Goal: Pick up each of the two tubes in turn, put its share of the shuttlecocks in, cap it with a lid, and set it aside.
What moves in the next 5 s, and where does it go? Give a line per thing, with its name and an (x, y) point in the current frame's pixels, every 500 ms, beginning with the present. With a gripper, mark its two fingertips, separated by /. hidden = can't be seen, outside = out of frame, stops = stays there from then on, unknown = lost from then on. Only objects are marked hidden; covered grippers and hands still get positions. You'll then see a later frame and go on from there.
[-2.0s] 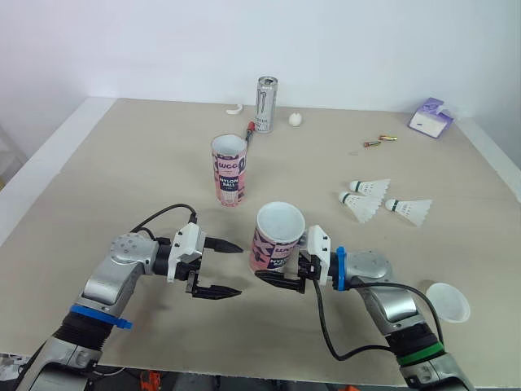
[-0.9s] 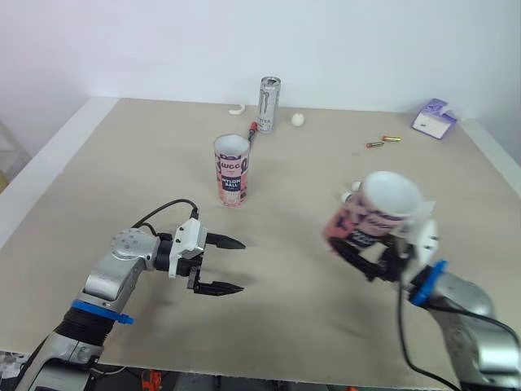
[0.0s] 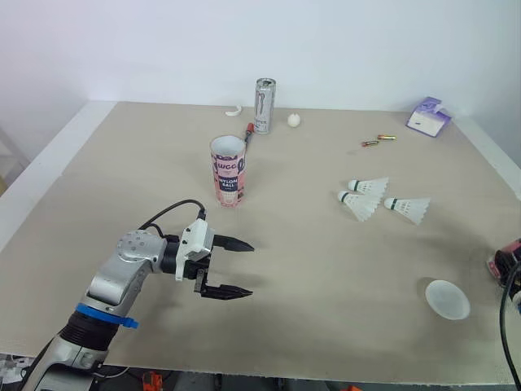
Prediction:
pink tube with white cap: (513, 259) (516, 264) (515, 270) (514, 271) (511, 264) (510, 261) (509, 266) (508, 267) (508, 270) stops
left gripper: (255, 249)/(253, 292) (256, 248)/(254, 292) (258, 248)/(256, 291) (260, 248)/(258, 290) (258, 249)/(257, 291) (257, 250)/(255, 292) (257, 250)/(255, 292) (258, 251)/(256, 293) (248, 234)/(254, 272) (228, 215)/(243, 243) (201, 196)/(227, 210)
right gripper: (496, 253)/(519, 237) (494, 259)/(519, 243) (492, 267)/(519, 250) (488, 270)/(516, 253) (484, 264)/(513, 248) (484, 263)/(513, 247) (478, 268)/(514, 249) (482, 283)/(519, 262) (398, 262)/(428, 236) (335, 244)/(357, 216) (309, 235)/(324, 205)

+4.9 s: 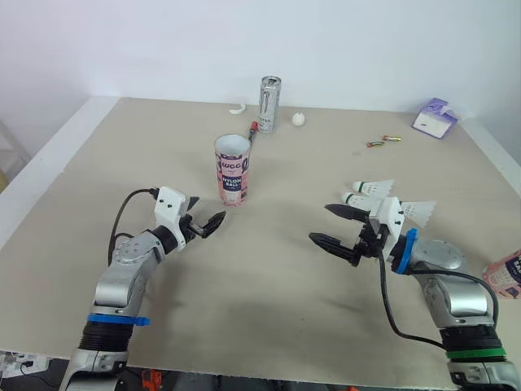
pink shuttlecock tube: (230, 170) (230, 170) (230, 168) (232, 167) (234, 168) (236, 169) (235, 169) (260, 213) (266, 217) (271, 218) (275, 218)
left gripper: (199, 197)/(225, 211) (206, 190)/(231, 204) (214, 182)/(237, 197) (222, 178)/(244, 192) (228, 178)/(249, 192) (231, 179)/(250, 193) (230, 179)/(249, 192) (249, 213)/(252, 242) (247, 218)/(246, 245) (250, 219)/(249, 246) (253, 220)/(252, 246)
right gripper: (309, 235)/(324, 206) (309, 231)/(326, 203) (307, 227)/(326, 200) (308, 225)/(327, 199) (307, 227)/(325, 200) (304, 229)/(323, 202) (304, 230)/(323, 202) (317, 244)/(339, 217) (319, 240)/(344, 214) (341, 223)/(370, 210) (344, 209)/(373, 202)

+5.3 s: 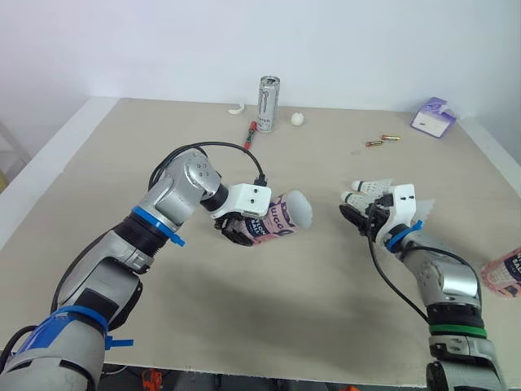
white shuttlecock: (361, 205) (359, 199) (350, 182) (320, 195) hidden hidden hidden hidden hidden hidden hidden
white shuttlecock: (410, 209) (410, 209) hidden hidden (410, 209) (410, 209) (410, 209) (410, 209) (412, 204) (396, 190) (322, 186)
right gripper: (339, 205)/(368, 200) (345, 202)/(358, 199) (337, 196)/(351, 188) (311, 212)/(331, 197) (336, 200)/(362, 166) (413, 213)/(449, 204) (401, 216)/(431, 208) (395, 209)/(420, 204) (403, 210)/(412, 207) (388, 201)/(398, 198) (319, 207)/(331, 195)

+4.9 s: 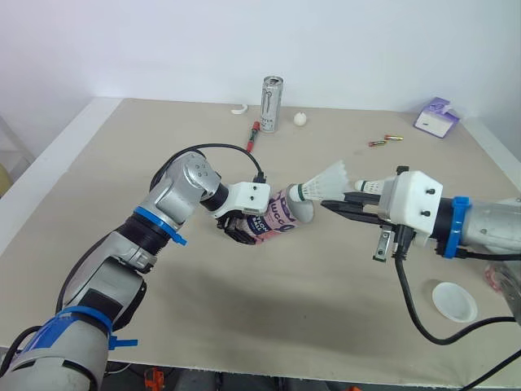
white shuttlecock: (372, 188) (372, 188) (372, 188) (372, 188) (372, 188) (372, 188) (370, 183) (363, 169) (319, 191) (297, 203) (293, 205)
right gripper: (321, 203)/(335, 195) (311, 222)/(319, 195) (339, 205)/(359, 182) (366, 192)/(395, 180) (363, 194)/(392, 186) (354, 189)/(376, 184) (358, 187)/(367, 184) (350, 181)/(360, 177) (314, 207)/(326, 195) (310, 214)/(316, 184) (318, 202)/(333, 158)

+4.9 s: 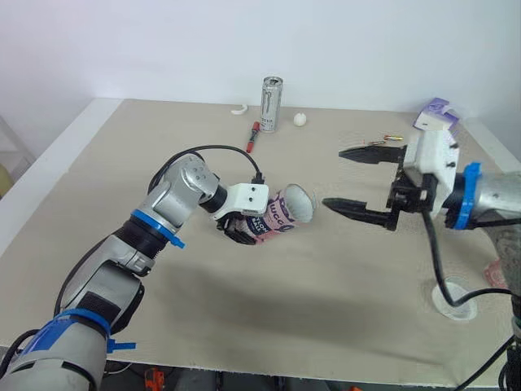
pink shuttlecock tube: (275, 214) (276, 214) (276, 214) (277, 214) (278, 213) (294, 214) (296, 228) (295, 234) stops
white shuttlecock: (293, 205) hidden hidden hidden (293, 205) (302, 199) (300, 214) (298, 221) stops
left gripper: (256, 218)/(256, 244) (255, 217)/(256, 243) (255, 216)/(255, 242) (255, 216)/(256, 242) (256, 216)/(257, 242) (286, 221)/(289, 250) (296, 234)/(299, 261) (295, 240)/(298, 268) (293, 243)/(296, 272) stops
right gripper: (322, 201)/(338, 154) (304, 205)/(315, 175) (287, 209)/(291, 195) (279, 207)/(280, 203) (303, 198)/(303, 194) (361, 210)/(362, 206) (385, 223)/(386, 219) (410, 256)/(418, 236) (431, 283)/(443, 251) (438, 288)/(445, 263) (440, 285)/(442, 276)

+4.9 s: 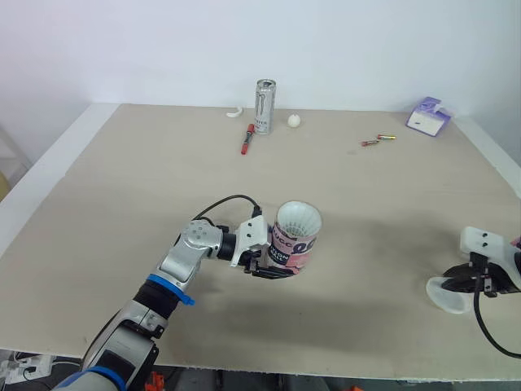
white round plastic lid: (449, 296) (435, 281) (374, 221) (312, 209) (304, 216) (301, 216) stops
right gripper: (440, 286)/(443, 275) (427, 267)/(430, 262) (368, 203)/(370, 197) (300, 193)/(299, 187) (289, 206)/(287, 200) (288, 205)/(286, 199) (290, 200)/(287, 195) (293, 202)/(288, 186) (297, 204)/(289, 175) (294, 196)/(294, 180) (287, 214)/(287, 209)

